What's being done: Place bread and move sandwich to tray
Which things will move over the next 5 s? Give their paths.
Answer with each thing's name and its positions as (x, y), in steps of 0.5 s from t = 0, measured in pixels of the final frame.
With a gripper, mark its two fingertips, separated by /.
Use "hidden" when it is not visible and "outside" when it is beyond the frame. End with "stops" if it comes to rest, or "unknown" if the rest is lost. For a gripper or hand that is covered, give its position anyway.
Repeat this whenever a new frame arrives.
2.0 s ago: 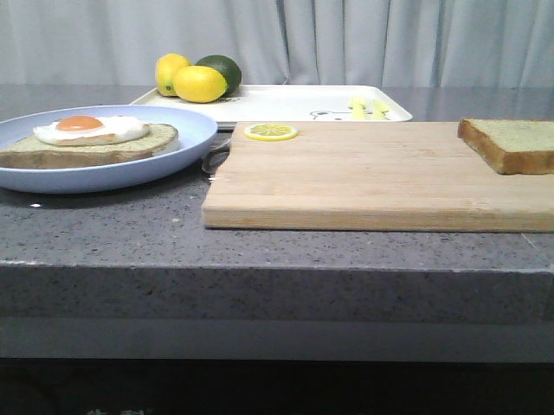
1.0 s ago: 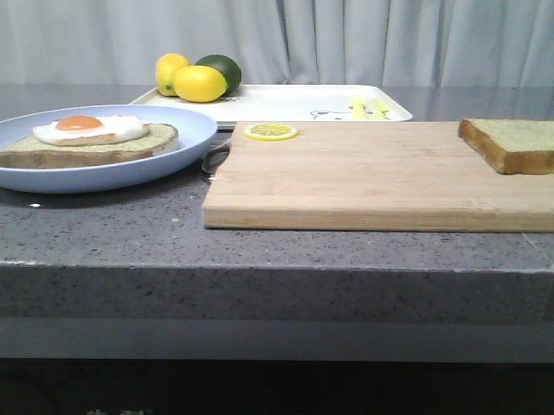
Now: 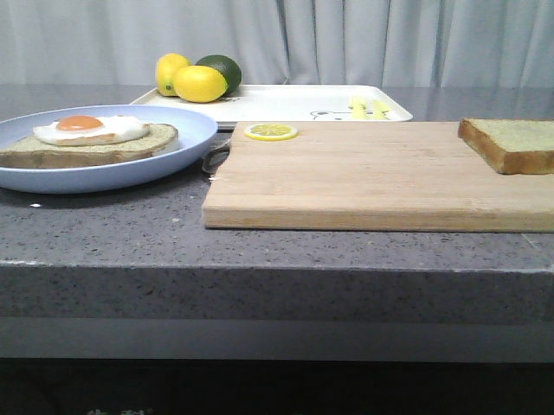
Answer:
plain bread slice: (544, 146) (544, 146) (544, 146) (544, 146) (544, 146) (544, 146) (544, 146) (543, 145) (539, 135) (443, 47) (206, 22)
right gripper: outside outside outside outside outside outside outside outside outside (492, 0)/(512, 2) (276, 0)/(300, 0)

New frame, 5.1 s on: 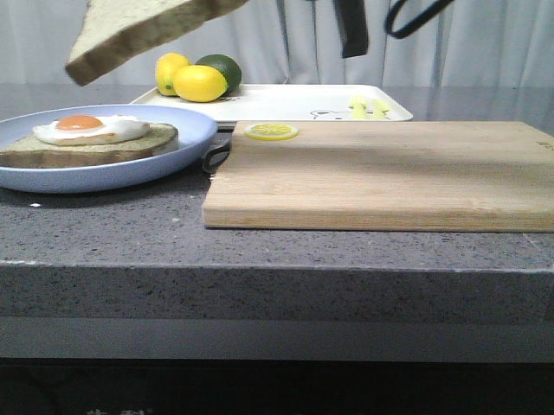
plain bread slice: (152, 21) (61, 67) (64, 103) (71, 106) (80, 111) stops
right gripper: (222, 0)/(247, 0) (111, 16)/(137, 33) (107, 59)/(132, 74) (119, 57)/(155, 80) (139, 41)/(187, 75) outside outside outside outside outside outside

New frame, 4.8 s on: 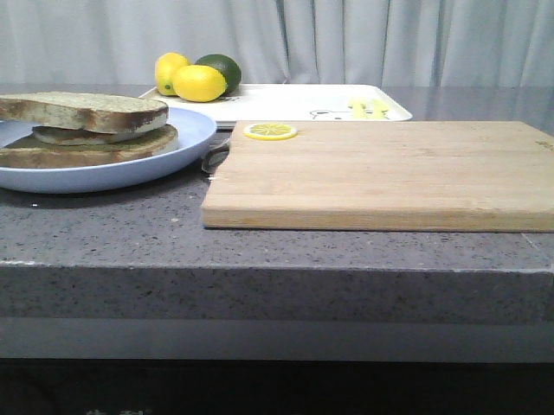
plain bread slice: (80, 112) (80, 112) (84, 111) (142, 46) (167, 69) (173, 71) (180, 73) stops
light blue plate: (81, 149) (81, 149) (86, 149) (154, 81) (180, 98) (185, 101) (190, 104) stops
toast with fried egg: (87, 144) (87, 144) (91, 146) (153, 80) (177, 94) (182, 95) (188, 96) stops
left gripper: outside (11, 137)/(0, 156) (16, 136)/(0, 154) (84, 75)/(63, 85) (113, 93)/(93, 99) outside outside outside outside outside outside

